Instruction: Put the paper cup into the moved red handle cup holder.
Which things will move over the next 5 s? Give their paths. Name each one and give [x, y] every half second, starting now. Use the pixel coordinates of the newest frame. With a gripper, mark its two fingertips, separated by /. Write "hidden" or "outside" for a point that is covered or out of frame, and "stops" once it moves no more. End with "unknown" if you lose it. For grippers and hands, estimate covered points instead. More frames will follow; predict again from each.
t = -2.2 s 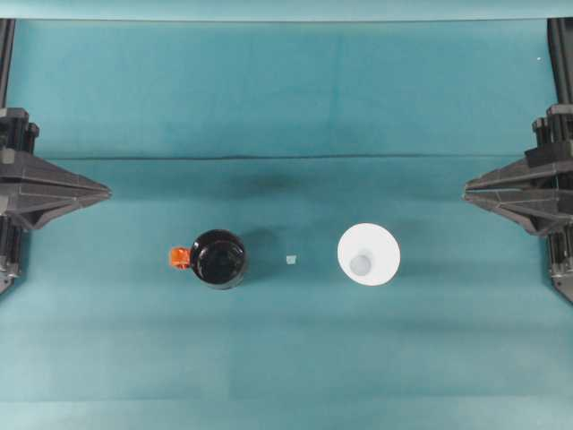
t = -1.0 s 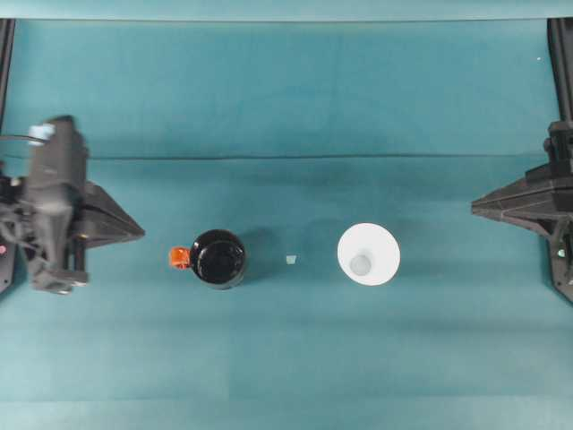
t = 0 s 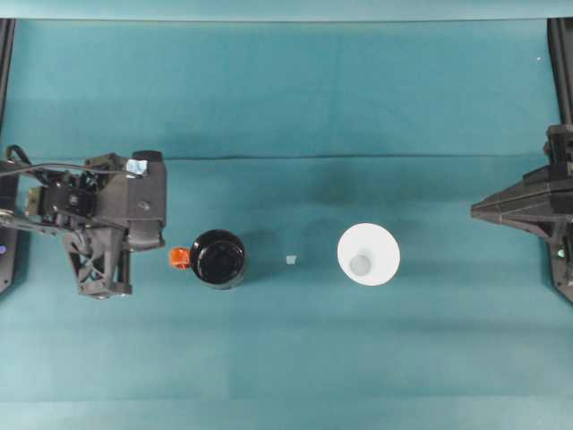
black cup holder with red handle: [215, 259] [215, 259] [215, 259] [215, 259] [215, 259] [215, 260] [216, 262] [229, 256] [252, 245] [268, 228] [286, 218]
robot's left gripper: [171, 244]/[171, 246] [176, 221]/[175, 274] [188, 228]/[187, 284] [197, 233]/[196, 288] [195, 233]/[194, 288] [195, 248]/[195, 274] [196, 258]/[195, 274] [208, 253]/[208, 270] [224, 236]/[222, 254] [232, 224]/[231, 243] [261, 209]/[260, 227]

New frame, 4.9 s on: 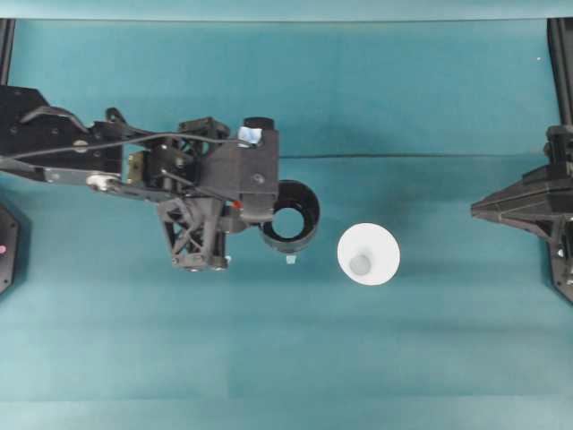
black cup holder with red handle: [286, 216] [286, 224] [283, 236] [285, 248] stops
robot's left gripper: [258, 208]/[258, 227] [263, 218]/[262, 235] [262, 234]/[261, 250] [265, 243]/[264, 259] [265, 244]/[264, 260] [268, 226]/[265, 278] [263, 225]/[260, 276] [222, 201]/[218, 258] [197, 201]/[190, 260] [191, 200]/[184, 259] [182, 199]/[176, 258]
robot's right gripper: [475, 209]/[475, 209] [476, 206]/[476, 206] [475, 206]/[475, 206] [475, 206]/[475, 206] [475, 206]/[475, 206] [475, 206]/[475, 206] [476, 209]/[476, 208] [480, 213]/[480, 213] [479, 201]/[479, 201] [465, 213]/[472, 162] [429, 213]/[444, 157]

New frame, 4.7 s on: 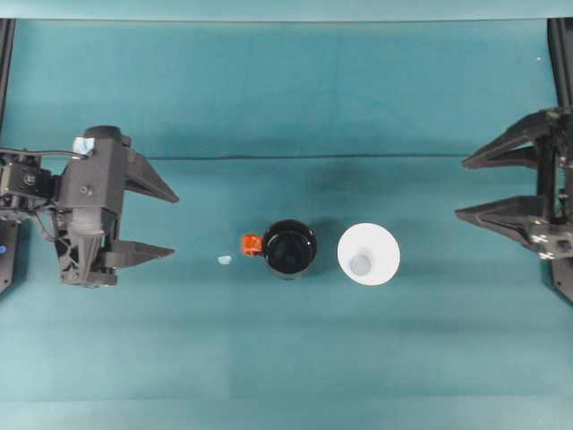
white paper cup: [369, 254] [369, 254] [369, 254] [369, 254] [369, 254] [367, 254] [366, 253] [372, 240] [359, 216] [322, 208] [298, 216]
robot's right gripper: [458, 219]/[468, 159] [399, 214]/[419, 160] [370, 231]/[394, 181] [361, 251]/[382, 203] [361, 256]/[381, 211] [363, 232]/[365, 229] [367, 233]/[367, 233] [377, 217]/[377, 217] [367, 195]/[367, 194] [315, 174]/[315, 174] [297, 191]/[297, 191]

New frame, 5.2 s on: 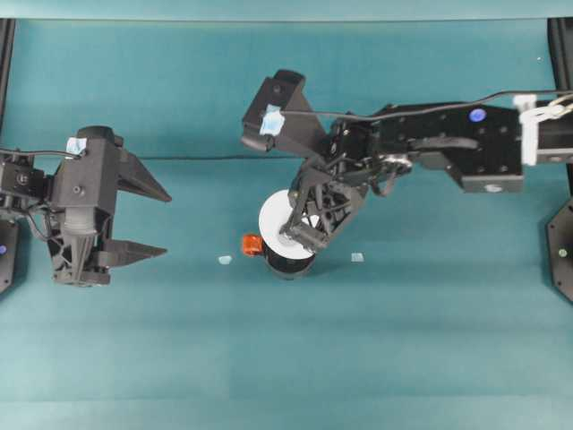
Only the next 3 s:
white paper cup: [293, 224] [290, 234] [287, 244] stops
robot's right gripper: [295, 198]/[295, 198] [292, 209]/[292, 209] [291, 219]/[292, 218] [292, 221]/[292, 221] [292, 221]/[292, 221] [291, 229]/[297, 216] [279, 250]/[301, 202]

